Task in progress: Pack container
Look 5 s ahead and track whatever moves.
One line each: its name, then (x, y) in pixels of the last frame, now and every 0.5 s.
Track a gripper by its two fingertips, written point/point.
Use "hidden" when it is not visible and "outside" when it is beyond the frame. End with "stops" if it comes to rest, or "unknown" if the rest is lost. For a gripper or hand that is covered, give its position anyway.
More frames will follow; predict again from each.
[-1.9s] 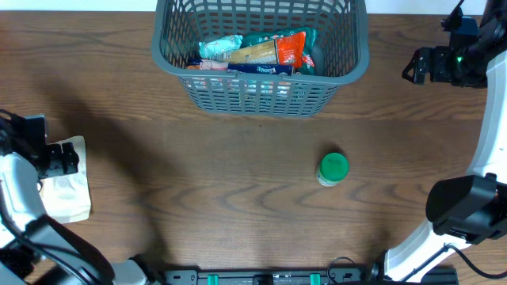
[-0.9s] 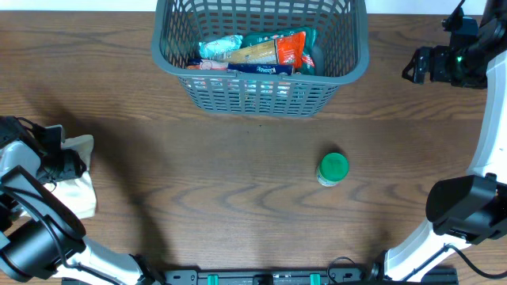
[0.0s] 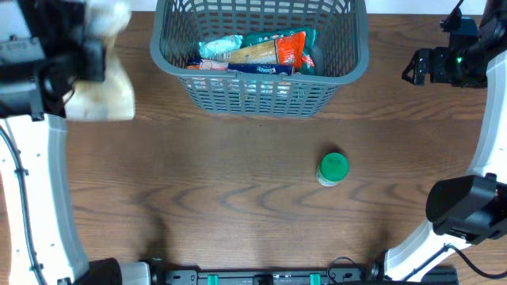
white paper pouch: (98, 62) (198, 21) (249, 36) (244, 37) stops
robot's left gripper: (88, 43)/(91, 43) outside (242, 21)/(246, 30) outside/(233, 24) (32, 69)/(92, 69) (20, 129)/(66, 109) (41, 143)/(80, 119) stops
robot's right gripper: (409, 75)/(452, 78) (407, 80)/(450, 84) (406, 86)/(448, 89) (410, 62)/(453, 65) (428, 56)/(475, 71) (373, 118)/(420, 125) (325, 167)/(367, 166) (313, 170)/(351, 168) (312, 168)/(349, 166) (314, 173)/(350, 171) (317, 175)/(349, 173)

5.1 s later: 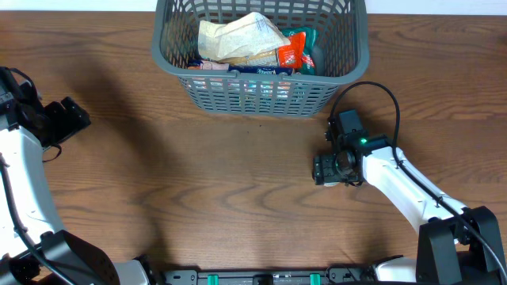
jar with green lid: (333, 169) (334, 169) (336, 171) hidden hidden (386, 95) (390, 44) hidden hidden (319, 59) (323, 63)
robot's right gripper: (318, 175)/(348, 173) (323, 174)/(343, 173) (323, 174)/(343, 173) (326, 155)/(347, 155) (357, 123)/(381, 126) (373, 96)/(400, 98) (372, 25)/(402, 20) (324, 17)/(347, 7) (309, 39)/(328, 30) (304, 55)/(321, 46) (297, 58)/(324, 44)

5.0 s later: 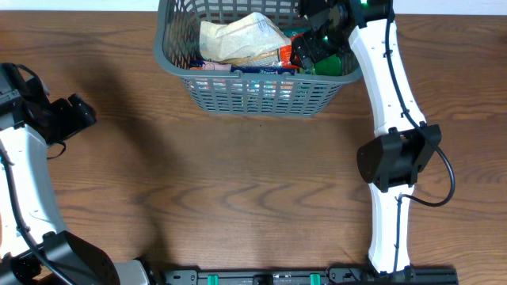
robot's left gripper: (48, 136)/(87, 115) (57, 102)/(105, 97) (111, 102)/(160, 114) (125, 144)/(174, 158) (122, 178)/(171, 193) (122, 179)/(171, 194) (122, 179)/(171, 194) (122, 179)/(171, 194) (122, 179)/(171, 194) (122, 179)/(171, 194) (140, 177)/(185, 198)
robot's right gripper: (297, 58)/(324, 44) outside (443, 34)/(498, 47) (400, 123)/(452, 129) (366, 176)/(409, 182) (365, 175)/(409, 182) (373, 176)/(418, 182) (353, 159)/(394, 159) (355, 160)/(400, 156) stops

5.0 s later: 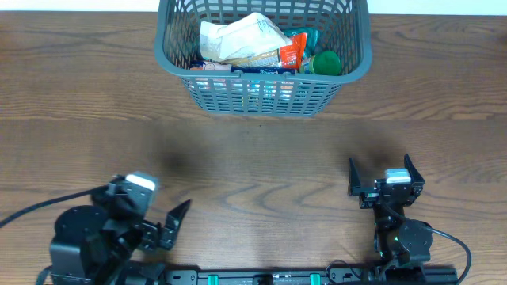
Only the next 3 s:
robot's left gripper: (136, 179)/(182, 199) (154, 158)/(195, 177) (138, 161)/(181, 171) (118, 166)/(163, 165) stops

